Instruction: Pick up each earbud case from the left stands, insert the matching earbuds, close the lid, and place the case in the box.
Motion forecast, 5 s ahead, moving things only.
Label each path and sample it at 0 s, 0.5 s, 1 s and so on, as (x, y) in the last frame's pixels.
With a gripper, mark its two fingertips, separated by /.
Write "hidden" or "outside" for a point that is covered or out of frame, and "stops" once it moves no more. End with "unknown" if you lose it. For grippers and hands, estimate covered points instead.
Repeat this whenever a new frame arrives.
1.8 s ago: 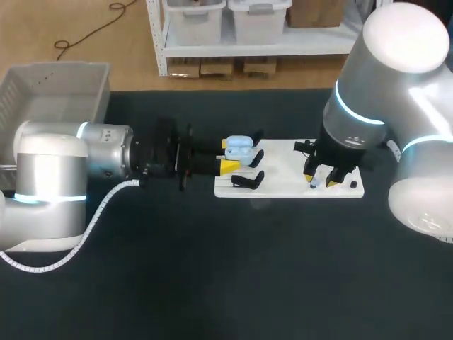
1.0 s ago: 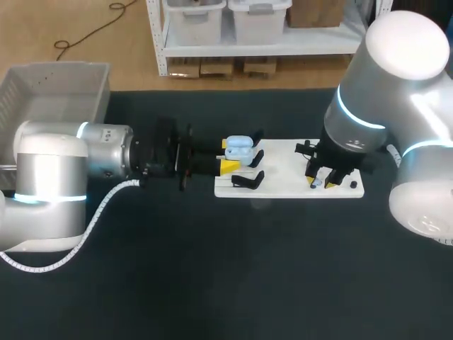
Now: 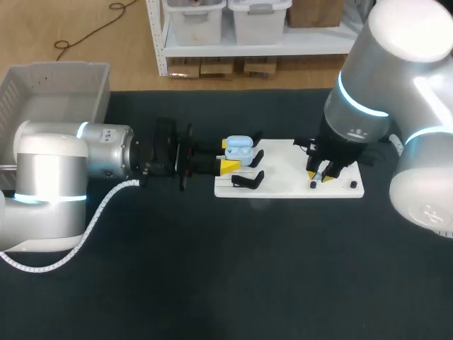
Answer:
light blue earbud: (318, 177) (317, 145) (291, 143) (264, 140) (251, 139) (247, 139) (242, 143) (239, 146) (237, 146) stops
robot's right gripper: (315, 177)/(323, 179) (313, 146)/(322, 146) (289, 126)/(298, 125) (259, 135)/(267, 133) (244, 139)/(252, 137) (243, 137)/(251, 135) (236, 144)/(243, 141) (231, 144)/(238, 140) (231, 145)/(238, 141) (231, 147)/(238, 143) (231, 148)/(238, 145)

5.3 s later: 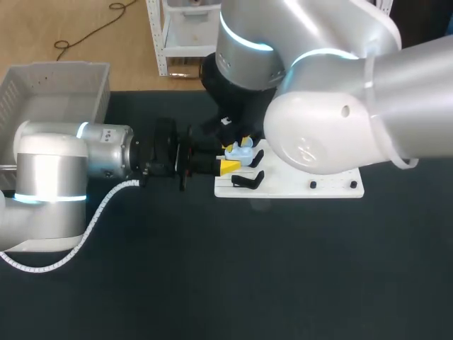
light blue earbud case: (239, 152) (239, 152) (239, 152) (239, 152) (239, 152) (239, 152) (239, 154) (226, 128) (212, 101) (159, 79) (79, 60)
robot's left gripper: (240, 152)/(239, 162) (240, 152)/(239, 162) (240, 151)/(239, 161) (240, 152)/(239, 161) (240, 152)/(239, 161) (240, 152)/(240, 162) (240, 152)/(239, 161) (240, 140)/(240, 150) (224, 100)/(224, 110) (160, 73)/(163, 82) (71, 59)/(78, 67)
robot's right gripper: (230, 148)/(237, 144) (230, 149)/(237, 145) (220, 153)/(239, 142) (223, 127)/(266, 115) (243, 125)/(286, 123) (244, 139)/(287, 136) (244, 124)/(288, 119) (273, 128)/(318, 120) (278, 133)/(323, 125) stops

